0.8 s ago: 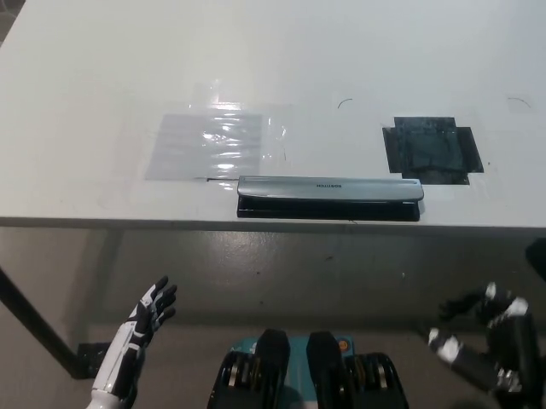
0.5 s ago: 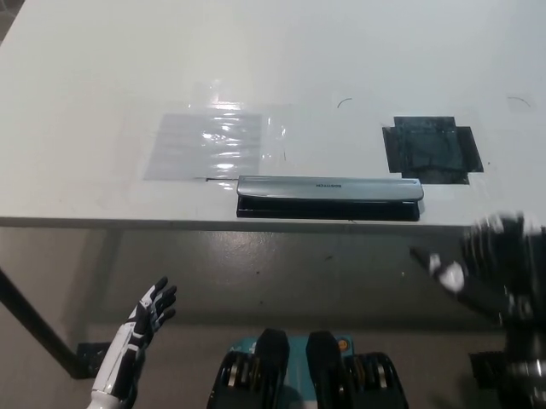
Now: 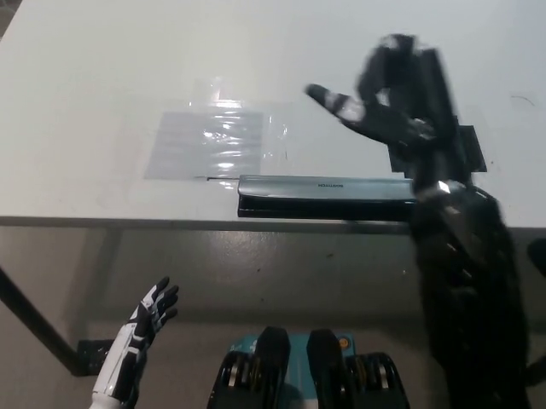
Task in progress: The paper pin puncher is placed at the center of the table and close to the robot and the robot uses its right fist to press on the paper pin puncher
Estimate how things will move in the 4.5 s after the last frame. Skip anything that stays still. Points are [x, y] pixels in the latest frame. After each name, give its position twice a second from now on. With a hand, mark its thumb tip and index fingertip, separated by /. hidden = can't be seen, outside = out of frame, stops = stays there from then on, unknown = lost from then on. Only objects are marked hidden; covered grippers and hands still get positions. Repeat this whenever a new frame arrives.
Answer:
left robot hand: [142, 306]/[167, 279] [139, 314]/[164, 286] [136, 315]/[161, 287] [135, 318]/[160, 289] [134, 326]/[159, 297] [134, 332]/[159, 305] [135, 327]/[160, 300] [136, 324]/[161, 297] [136, 314]/[161, 286] [140, 297]/[166, 270]
right robot hand: [307, 89]/[363, 88] [224, 113]/[243, 89] [241, 157]/[258, 130] [261, 161]/[283, 148] [264, 172]/[287, 164] [252, 185]/[275, 175] [288, 162]/[325, 156] [367, 177]/[409, 165] [425, 306]/[464, 297] [413, 373]/[460, 326]

